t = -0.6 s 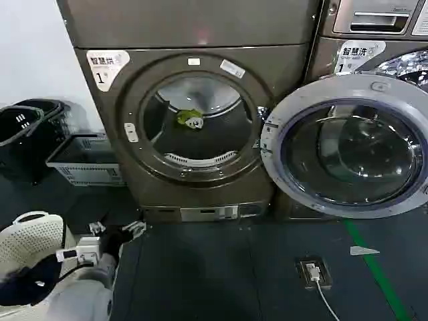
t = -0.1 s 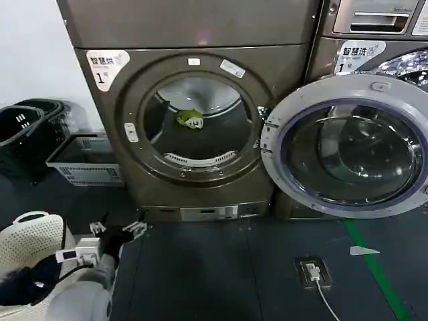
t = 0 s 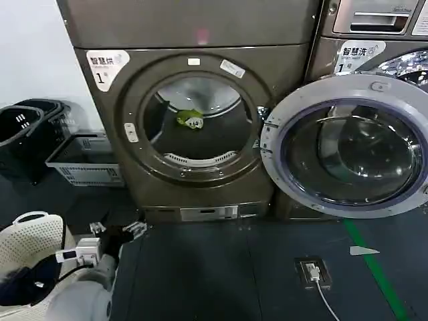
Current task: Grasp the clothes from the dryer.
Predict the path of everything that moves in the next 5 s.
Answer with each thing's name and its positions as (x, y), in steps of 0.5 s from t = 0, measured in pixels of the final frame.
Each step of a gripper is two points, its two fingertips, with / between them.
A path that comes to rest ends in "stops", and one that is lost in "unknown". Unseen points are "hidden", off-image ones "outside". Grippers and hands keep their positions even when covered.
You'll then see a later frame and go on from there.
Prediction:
green and white garment: (190, 119) (181, 119) (173, 120) (165, 120) (167, 120) (169, 124) (164, 129) (164, 134) (161, 139) (162, 144) (162, 149)
black robot gripper: (108, 213)/(143, 212) (109, 214)/(144, 213) (110, 214)/(145, 213) (111, 215)/(146, 214) (109, 211)/(144, 211) (112, 207)/(147, 207) stops

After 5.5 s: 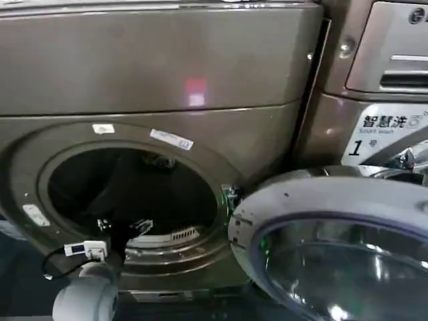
black robot gripper: (114, 208)/(150, 207) (115, 208)/(150, 207) (115, 208)/(150, 208) (119, 203)/(152, 203) (124, 194)/(153, 194) (128, 188)/(154, 188) (129, 188)/(154, 188) (130, 187)/(154, 187) (131, 188)/(152, 188) (132, 190)/(150, 190) (133, 192)/(148, 192)

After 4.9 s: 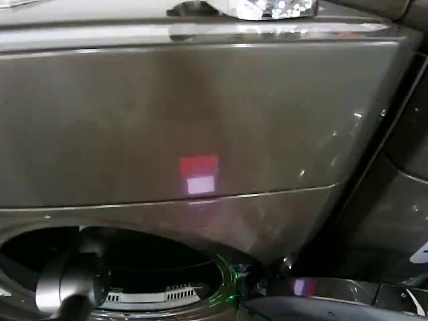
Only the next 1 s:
black robot gripper: (132, 191)/(148, 191) (133, 193)/(144, 193) (134, 194)/(140, 194)

